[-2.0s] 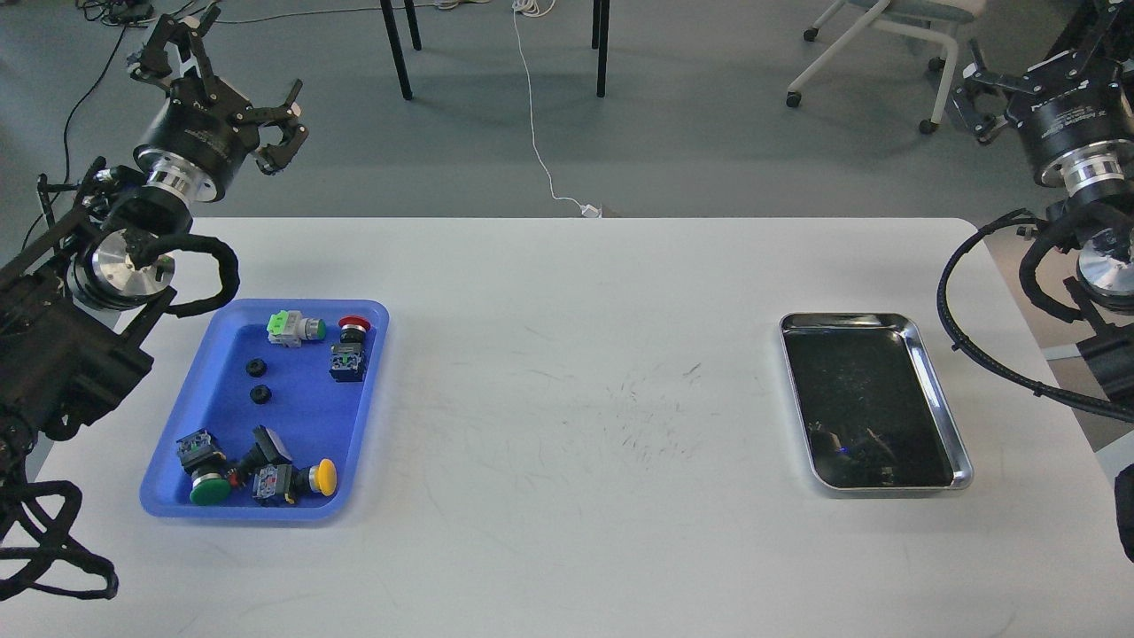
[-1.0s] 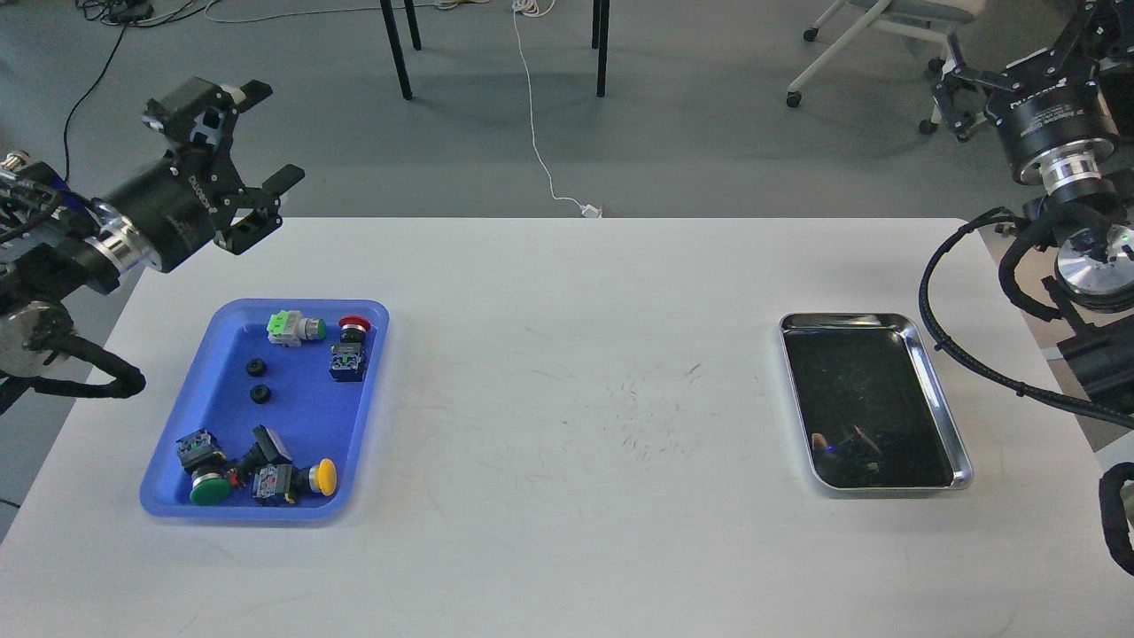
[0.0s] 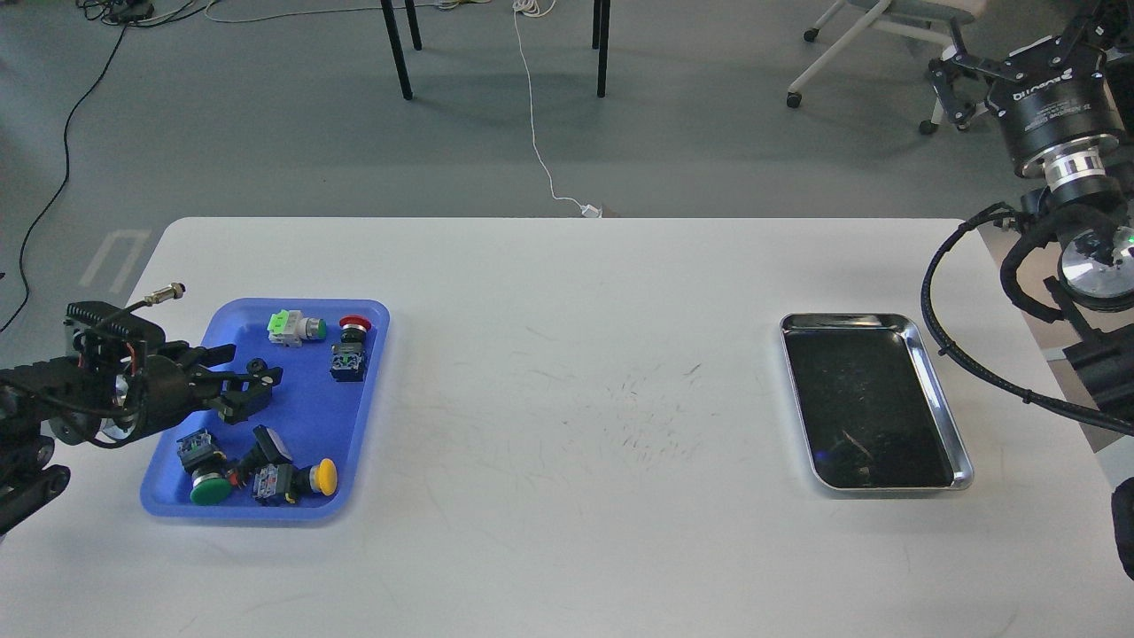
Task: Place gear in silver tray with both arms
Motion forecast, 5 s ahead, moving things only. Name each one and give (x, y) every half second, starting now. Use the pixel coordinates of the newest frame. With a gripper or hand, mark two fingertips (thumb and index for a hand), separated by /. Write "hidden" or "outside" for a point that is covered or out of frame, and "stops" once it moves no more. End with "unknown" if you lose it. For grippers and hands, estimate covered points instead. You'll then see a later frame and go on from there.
small black gear: (260, 393) (260, 393) (260, 393) (281, 335) (320, 280) (607, 316) (694, 452) (684, 461) stops
robot's left gripper: (281, 372)/(237, 353) (290, 376)/(248, 357) (290, 401)/(261, 386) (278, 398)/(268, 393) (340, 266)/(331, 258) (653, 348)/(646, 337) (710, 457)/(704, 443) (703, 481)/(682, 438) (699, 363)/(660, 330) (526, 57)/(526, 121) (265, 26)/(321, 101)
robot's right gripper: outside/(957, 17) outside/(962, 15) outside/(967, 10) outside/(970, 2) outside outside outside outside outside outside (632, 50)/(673, 116)

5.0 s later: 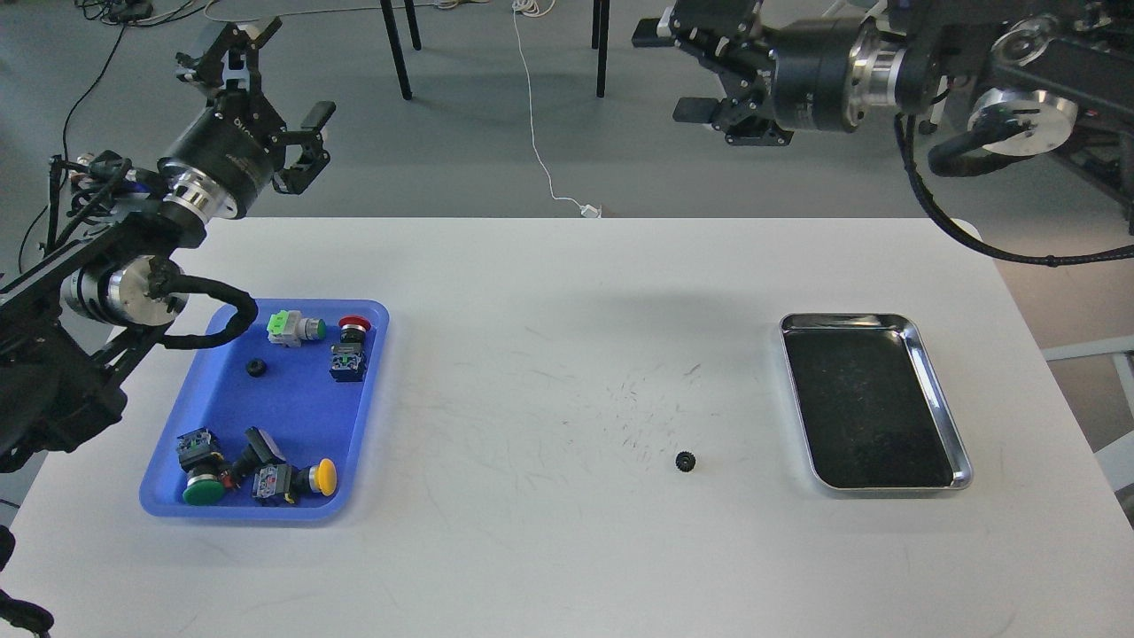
small black gear: (684, 461) (684, 461) (684, 461) (684, 461) (684, 461) (684, 461) (743, 372) (871, 414) (877, 434) stops
robot's left gripper: (270, 27)/(326, 102) (200, 26)/(273, 95) (188, 17)/(268, 86) (182, 14)/(263, 83) (180, 14)/(262, 83) (176, 13)/(258, 83) (157, 5)/(241, 76) outside/(246, 71) outside/(246, 66) outside/(255, 75) (310, 137)/(289, 182)
robot's right gripper: (639, 37)/(676, 106) (550, 327)/(609, 304) (652, 474)/(681, 418) (685, 500)/(700, 454) (684, 479)/(696, 445) (685, 467)/(687, 459) (724, 389)/(726, 384) (873, 417)/(879, 410) (865, 445)/(896, 409) (765, 221)/(819, 207) outside/(773, 48)

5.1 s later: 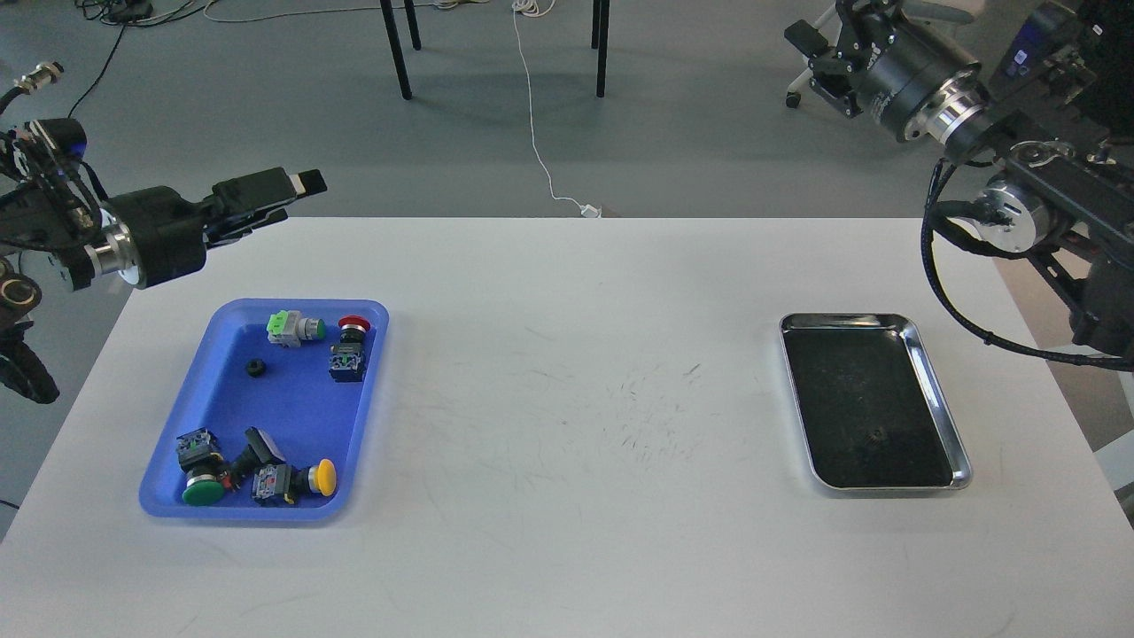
small black gear: (255, 367) hidden hidden hidden (256, 367) (258, 364) (256, 339) (305, 288) (421, 274) (552, 335) (642, 414)
human hand: outside outside outside outside outside outside outside outside (1035, 47)/(1012, 55) (985, 92)/(964, 107) (958, 104)/(935, 118)
robot's left gripper: (316, 178)/(283, 208) (320, 283)/(265, 267) (298, 358)/(258, 337) (277, 367)/(246, 352) (271, 374)/(246, 363) (263, 374)/(254, 370) (259, 344)/(250, 340) (301, 281)/(292, 276) (422, 264)/(414, 257) (568, 332)/(562, 322) (657, 420)/(651, 410)
robot's right gripper: outside/(790, 22) outside/(846, 52) (963, 57)/(870, 110) (961, 57)/(868, 110) (967, 46)/(872, 99) (991, 25)/(889, 79) (1028, 0)/(920, 58) outside/(927, 57) (1007, 5)/(907, 74) outside/(970, 49) outside/(973, 54)

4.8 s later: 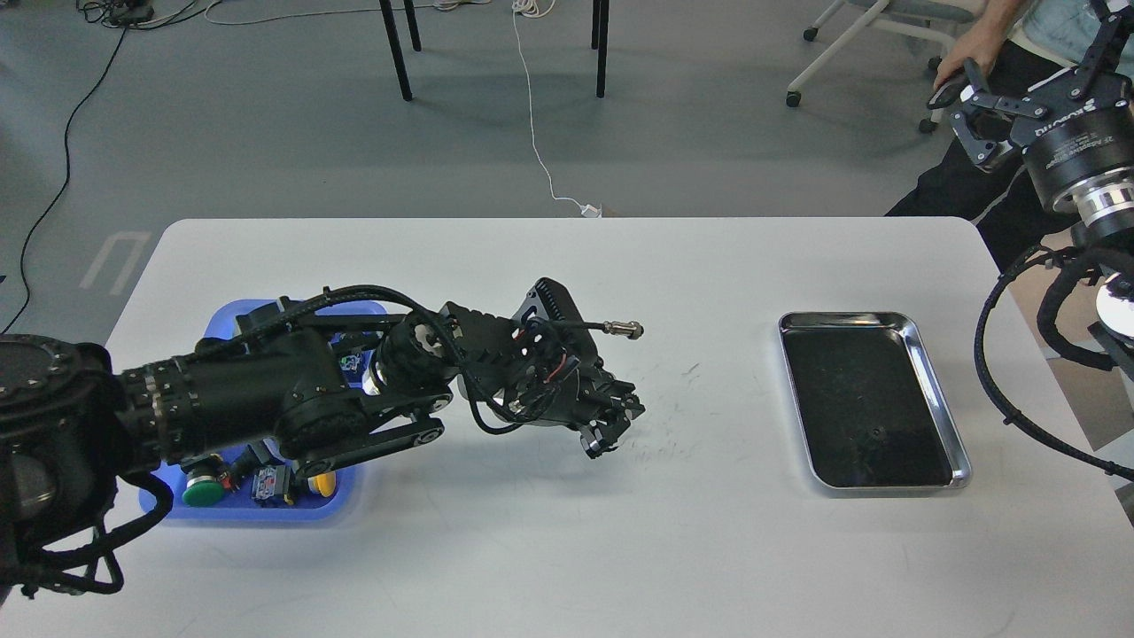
small black gear: (631, 406) (668, 431) (664, 443) stops
human hand: (962, 85)/(939, 97) (950, 146)/(925, 165) (942, 156)/(919, 175) (967, 168)/(944, 186) (969, 180)/(945, 194) (1000, 156)/(976, 167) (1080, 118)/(1052, 130) outside outside outside outside
robot's left gripper: (636, 407)/(631, 397) (682, 438)/(677, 427) (676, 451)/(666, 431) (688, 450)/(663, 405) (604, 248)/(565, 256) (365, 46)/(393, 124) (244, 21)/(307, 92) (206, 4)/(281, 73) outside/(283, 69) outside/(283, 69) outside/(271, 66)
robot's right gripper: outside/(975, 55) outside/(966, 38) outside/(956, 28) outside/(947, 27) outside outside/(731, 6) (554, 210)/(612, 214) (636, 410)/(664, 367) (661, 464)/(678, 428) (647, 467)/(659, 442) (651, 453)/(657, 441)

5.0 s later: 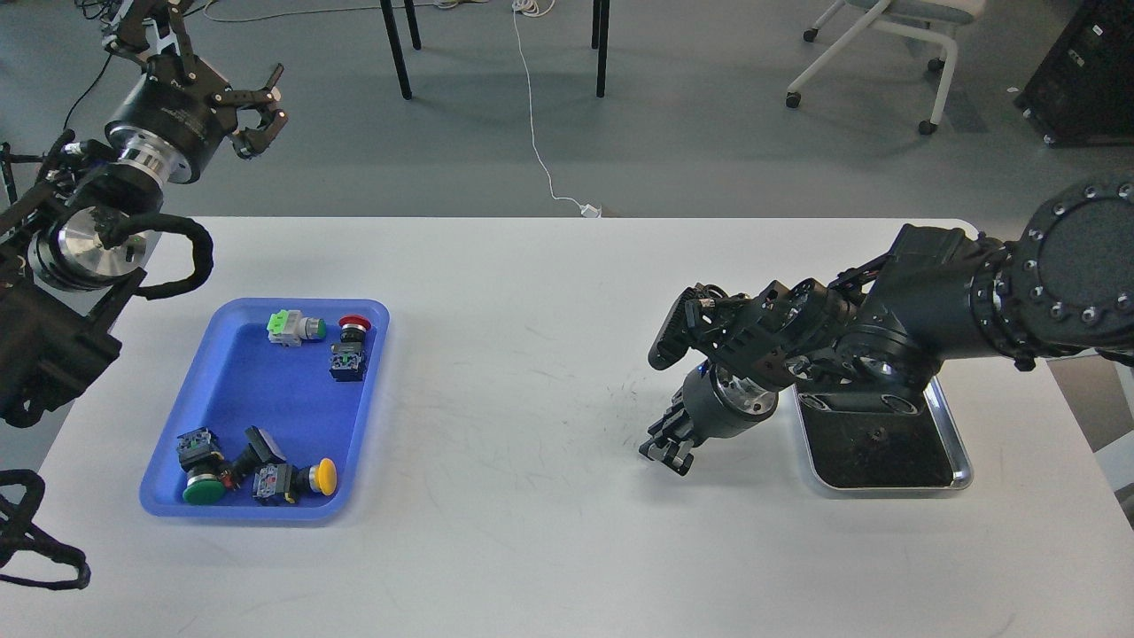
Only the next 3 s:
small black gear: (657, 441) (751, 340) (861, 383) stops
robot's left gripper: outside/(271, 66) outside/(254, 61) outside/(262, 65) outside/(264, 63) outside/(269, 56) (234, 1)/(311, 68) (274, 59)/(346, 116)
robot's right gripper: (651, 453)/(657, 441) (748, 347)/(755, 337) (855, 386)/(864, 376) (847, 387)/(882, 347) (735, 137)/(792, 127) outside outside/(814, 60)

